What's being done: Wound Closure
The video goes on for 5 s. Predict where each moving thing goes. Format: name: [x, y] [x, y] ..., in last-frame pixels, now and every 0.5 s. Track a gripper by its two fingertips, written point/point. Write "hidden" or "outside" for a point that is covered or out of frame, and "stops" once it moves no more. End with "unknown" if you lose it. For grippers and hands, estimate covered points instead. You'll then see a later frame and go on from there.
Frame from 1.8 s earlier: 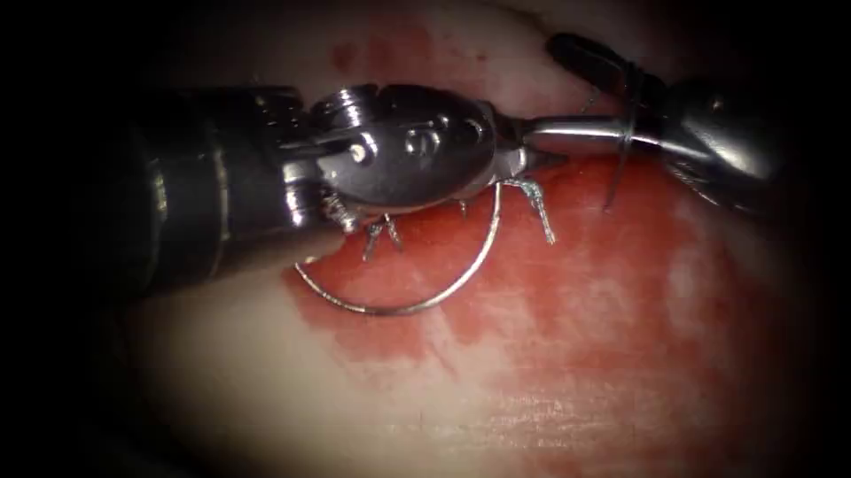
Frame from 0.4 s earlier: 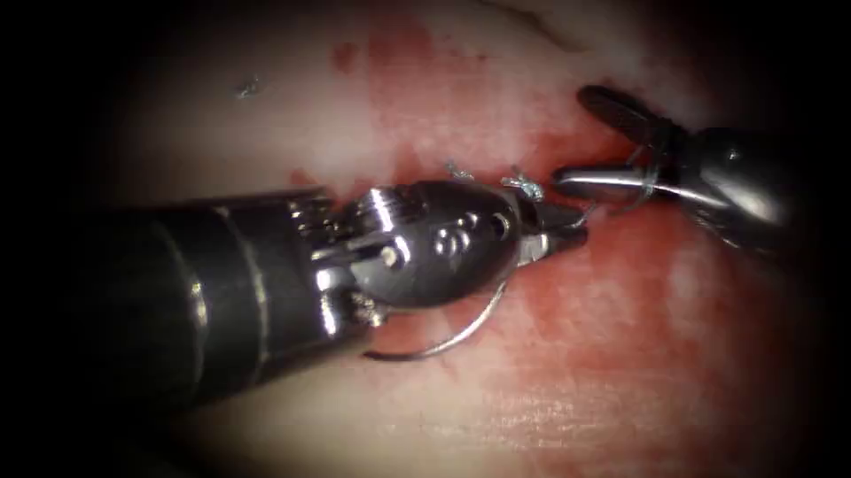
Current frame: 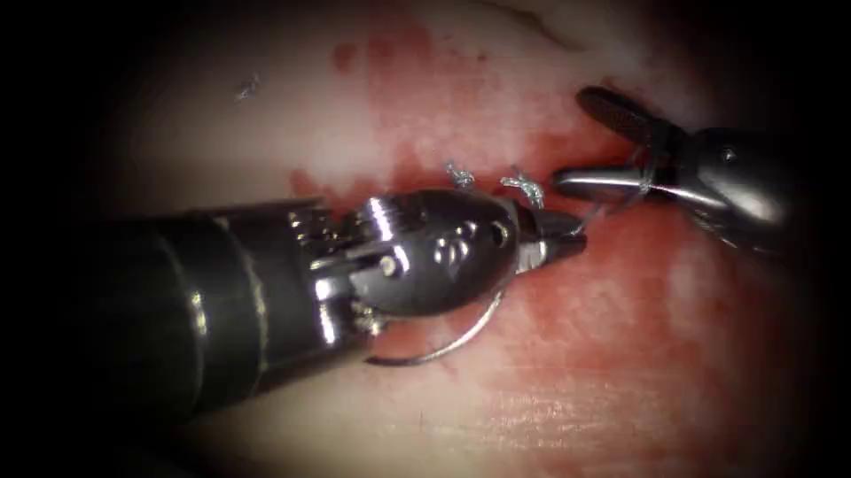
curved suture needle: [431, 328] [429, 333] [428, 337] [427, 345] [424, 355] [370, 358] [402, 329] [423, 302] [438, 277] [452, 252] [451, 256]
braided suture thread: [640, 175] [616, 177] [616, 175] [614, 195] [636, 195] [617, 179] [624, 137] [617, 108] [601, 89] [586, 70] [581, 79]
left gripper: [582, 223]/[585, 244] [578, 232]/[581, 252] [577, 238]/[580, 256] [572, 240]/[574, 262] [564, 234]/[566, 254] [515, 222]/[517, 242] [554, 181]/[558, 202] [540, 190]/[544, 227] [490, 231]/[494, 297] [440, 273]/[444, 366] [422, 291]/[423, 356]
right gripper: [578, 96]/[553, 181] [562, 101]/[535, 163] [558, 100]/[540, 145] [552, 143]/[535, 187] [604, 117]/[577, 199] [641, 161]/[618, 263] [662, 197]/[649, 306] [654, 223]/[646, 333] [628, 243]/[621, 351] [601, 263]/[597, 368] [587, 273]/[583, 379]

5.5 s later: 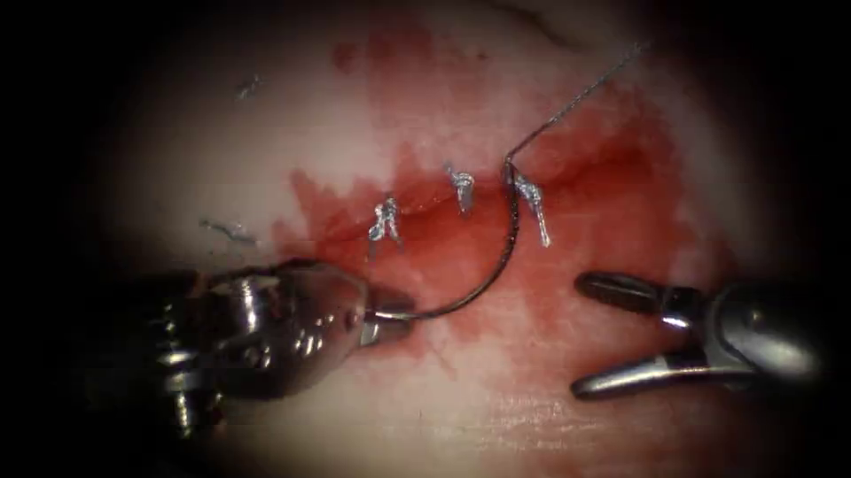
curved suture needle: [445, 268] [456, 298] [464, 300] [477, 301] [486, 298] [488, 280] [495, 267] [475, 265] [456, 264] [455, 271] [485, 280]
braided suture thread: [580, 96] [625, 157] [644, 175] [654, 189] [664, 219] [669, 318] [655, 405] [625, 418] [594, 432] [632, 417] [655, 408]
left gripper: [412, 303]/[411, 327] [428, 321]/[423, 345] [440, 313]/[434, 343] [450, 298]/[450, 350] [464, 273]/[473, 351] [482, 207]/[511, 319] [476, 178]/[493, 266] [463, 213]/[472, 268] [449, 247]/[451, 271] [446, 262]/[451, 280] [482, 265]/[489, 285]
right gripper: [576, 281]/[573, 389] [562, 267]/[569, 372] [528, 257]/[541, 357] [538, 260]/[543, 320] [550, 260]/[549, 289] [567, 253]/[568, 285] [553, 265]/[560, 301] [532, 270]/[538, 306] [511, 275]/[517, 311] [528, 273]/[539, 341] [555, 217]/[564, 356]

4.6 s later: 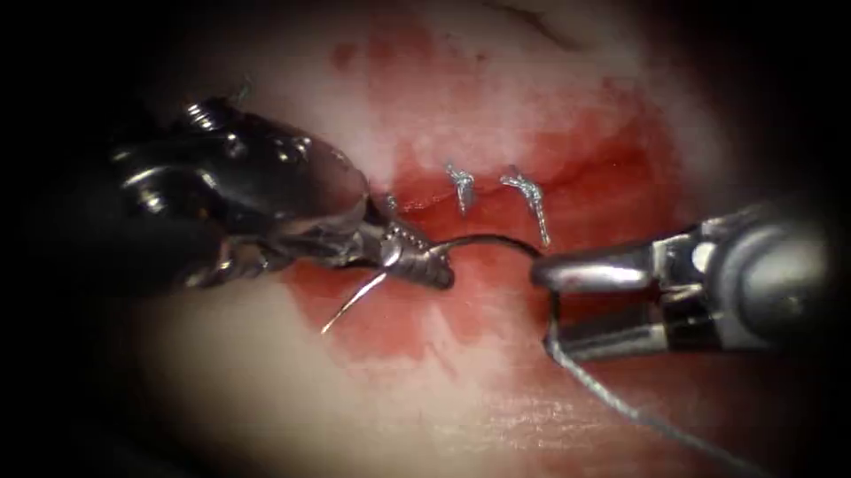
curved suture needle: [455, 272] [499, 275] [546, 257] [551, 249] [552, 245] [662, 174] [662, 116] [626, 64] [609, 53] [617, 81] [614, 106]
braided suture thread: [640, 414] [666, 397] [695, 353] [694, 331] [701, 310] hidden hidden [713, 129] [714, 146] [721, 183] [722, 203]
left gripper: [445, 266]/[451, 281] [497, 262]/[504, 283] [543, 249]/[551, 270] [545, 236]/[559, 261] [538, 220]/[570, 258] [562, 226]/[599, 294] [587, 222]/[623, 293] [610, 214]/[643, 281] [615, 212]/[648, 279] [612, 206]/[646, 271] [609, 214]/[640, 276]
right gripper: [532, 272]/[544, 347] [561, 199]/[562, 338] [583, 140]/[552, 281] [583, 141]/[547, 257] [570, 157]/[552, 209] [676, 110]/[672, 132] [669, 65]/[667, 85] [626, 24]/[624, 47] [606, 21]/[602, 46] [613, 52]/[609, 81] [610, 73]/[608, 106]

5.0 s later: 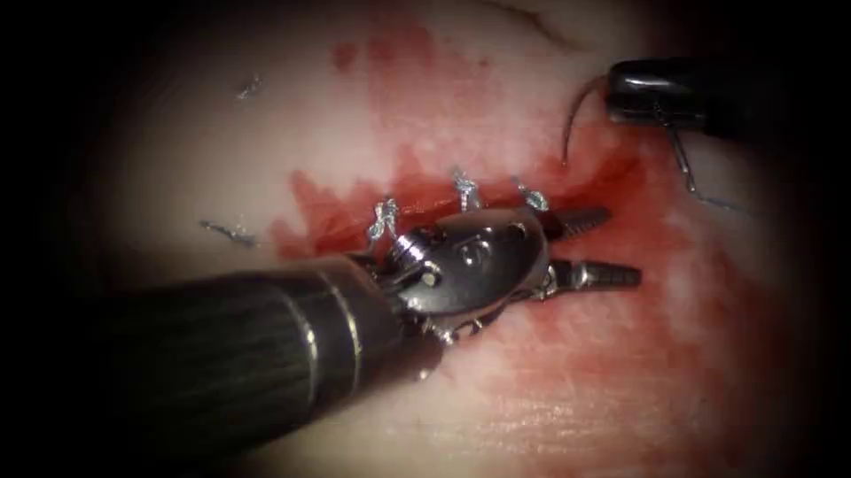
curved suture needle: [614, 106] [603, 129] [592, 150] [588, 158] [604, 133] [586, 150] [572, 195] [570, 283] [585, 170] [588, 173] [580, 178]
braided suture thread: [722, 203] [728, 224] [725, 245] [720, 250] [715, 181] [682, 137] [648, 57] [646, 86] [604, 21] [612, 25] [599, 28]
left gripper: [609, 214]/[640, 276] [591, 224]/[621, 283] [579, 228]/[608, 287] [576, 231]/[604, 289] [575, 232]/[604, 289] [560, 248]/[602, 295] [570, 246]/[598, 303] [547, 259]/[589, 309] [555, 255]/[562, 340] [620, 216]/[628, 304] [637, 211]/[646, 273]
right gripper: [610, 73]/[608, 106] [596, 91]/[592, 122] [584, 110]/[582, 139] [572, 119]/[570, 147] [584, 75]/[584, 105] [561, 88]/[568, 118] [541, 109]/[553, 135] [536, 207]/[547, 231] [576, 105]/[610, 185] [631, 119]/[665, 197] [645, 127]/[678, 206]

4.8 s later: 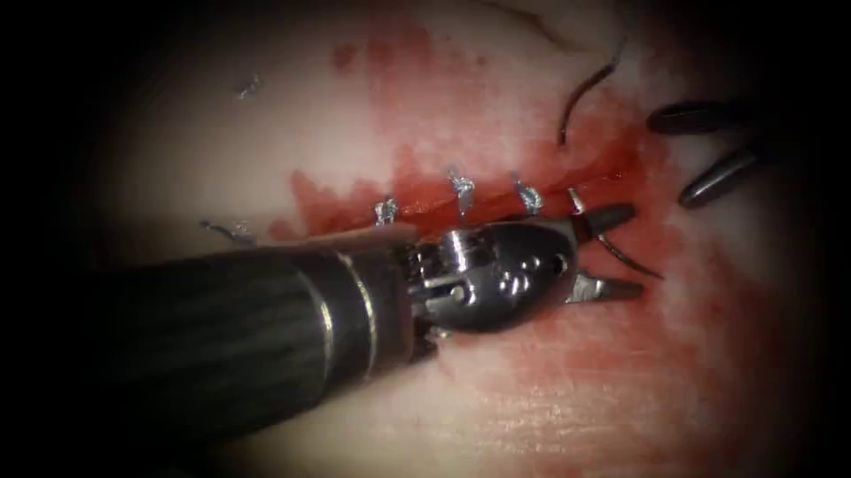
curved suture needle: [590, 177] [564, 181] [593, 227] [637, 329] [628, 272] [625, 221] [630, 198] [639, 184] [646, 175] [644, 186] [641, 195]
braided suture thread: [622, 31] [563, 23] [545, 67] [549, 138] [533, 107] [527, 96] [535, 97] [551, 96] [563, 96] [557, 96] [553, 96]
left gripper: [634, 210]/[642, 289] [641, 213]/[653, 247] [676, 235]/[692, 253] [736, 315]/[747, 333] [728, 314]/[736, 343] [701, 303]/[702, 331] [698, 289]/[695, 316] [712, 270]/[708, 297] [721, 259]/[716, 287] [711, 278]/[704, 306] [702, 293]/[694, 321]
right gripper: [649, 122]/[682, 200] [639, 134]/[671, 214] [636, 143]/[671, 221] [635, 147]/[667, 226] [669, 161]/[698, 238] [646, 158]/[675, 220] [635, 160]/[667, 215] [643, 167]/[678, 223] [643, 172]/[683, 228] [616, 166]/[658, 217] [590, 164]/[626, 204]

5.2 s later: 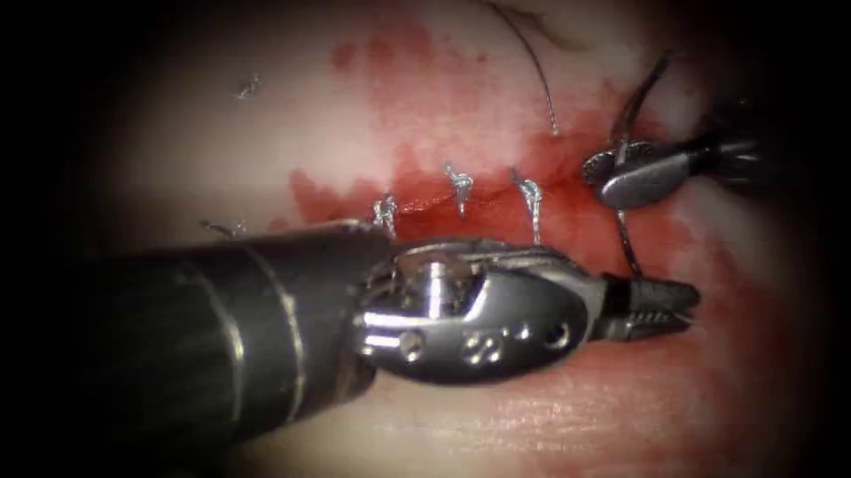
curved suture needle: [638, 194] [644, 198] [644, 198] [647, 200] [654, 178] [657, 163] [653, 155] [631, 129] [610, 102] [592, 85] [585, 107]
braided suture thread: [552, 96] [553, 97] [553, 97] [556, 97] [557, 97] [558, 97] [556, 96] [542, 93] [529, 90] [523, 86] [546, 80]
left gripper: [699, 293]/[691, 321] [705, 297]/[697, 325] [705, 296]/[697, 325] [702, 266]/[699, 328] [668, 240]/[670, 334] [615, 215]/[618, 281] [571, 186]/[574, 204] [563, 185]/[567, 201] [556, 185]/[559, 198] [550, 186]/[554, 197] [553, 194]/[556, 204]
right gripper: [582, 169]/[602, 195] [585, 135]/[629, 183] [582, 121]/[609, 153] [599, 123]/[611, 143] [620, 96]/[635, 118] [637, 74]/[650, 99] [646, 61]/[654, 86] [630, 42]/[635, 65] [614, 22]/[615, 44] [599, 11]/[598, 32] [590, 31]/[589, 56]

